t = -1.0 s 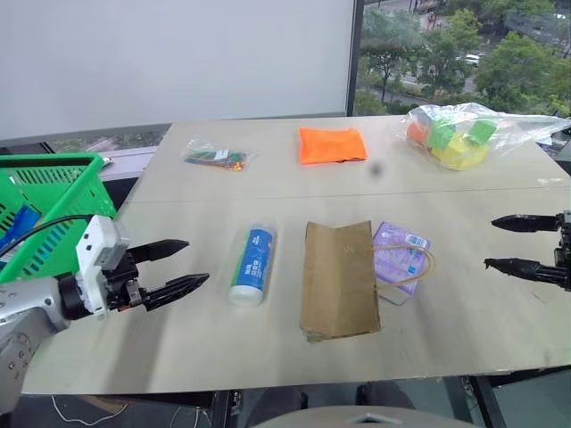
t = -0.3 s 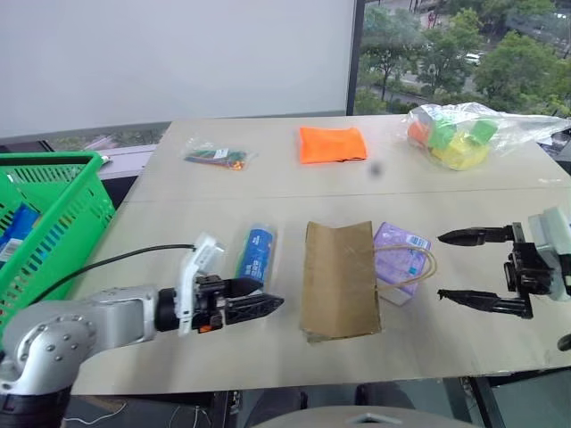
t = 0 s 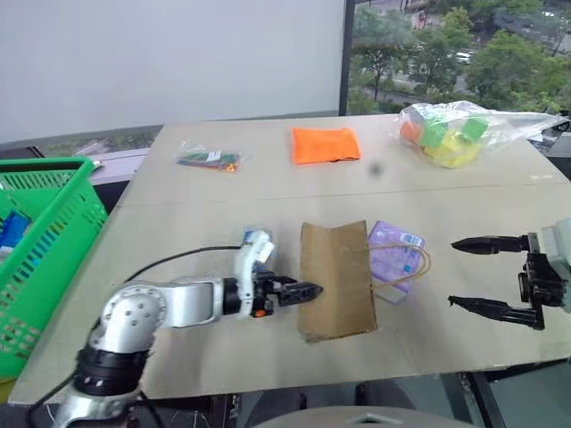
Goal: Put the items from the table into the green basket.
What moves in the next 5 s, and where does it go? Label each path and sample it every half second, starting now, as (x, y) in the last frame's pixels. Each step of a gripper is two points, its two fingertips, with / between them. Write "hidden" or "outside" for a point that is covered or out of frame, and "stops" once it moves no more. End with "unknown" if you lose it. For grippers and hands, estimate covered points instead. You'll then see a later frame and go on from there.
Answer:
brown paper bag: (337, 281) (331, 241) (193, 167) (189, 204) (195, 205) (197, 204) (199, 197) (212, 193) (199, 195) (178, 210) (162, 215)
blue-labelled roll of garbage bags: (250, 267) (244, 271) (254, 263) (247, 264) (253, 263) (216, 233) (112, 199) (13, 241) hidden hidden hidden
purple tissue pack: (389, 261) (382, 259) (395, 263) (388, 261) (387, 260) (389, 262) (395, 263) (404, 267) (395, 263) (379, 258) (369, 254)
left gripper: (323, 289)/(305, 285) (310, 254)/(304, 256) (178, 164)/(181, 177) (218, 205)/(209, 210) (262, 252)/(252, 257) (224, 227)/(218, 233) (158, 181)/(152, 187) outside (310, 199)/(297, 202) (366, 254)/(358, 251) (323, 219)/(310, 222)
right gripper: (451, 245)/(449, 299) (448, 243)/(443, 300) (409, 207)/(402, 263) (415, 200)/(411, 256) (422, 199)/(424, 254) (410, 201)/(414, 257) (396, 190)/(401, 248) (386, 185)/(394, 244) (434, 213)/(431, 263) (475, 240)/(463, 286) (444, 218)/(434, 267)

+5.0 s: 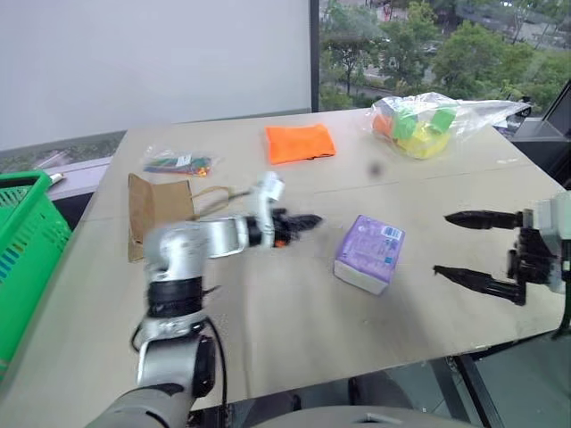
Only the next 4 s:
brown paper bag: (162, 215) (216, 193) (179, 208) (176, 211) (180, 209) (217, 193) (219, 191) (217, 192) (208, 193)
purple tissue pack: (369, 254) (409, 266) (381, 257) (379, 254) (271, 206) (64, 129) hidden hidden hidden
left gripper: (323, 219)/(310, 222) (327, 239)/(305, 235) (377, 255)/(367, 251) (377, 254)/(368, 252) (271, 209)/(268, 225) (70, 137)/(80, 187) (79, 143)/(73, 171) (129, 141)/(97, 145) (247, 198)/(211, 180)
right gripper: (444, 218)/(434, 267) (413, 211)/(410, 261) (464, 239)/(455, 286) (472, 231)/(460, 280) (436, 201)/(426, 252) (381, 162)/(377, 217) (385, 168)/(377, 218) (393, 174)/(382, 220) (432, 197)/(413, 232)

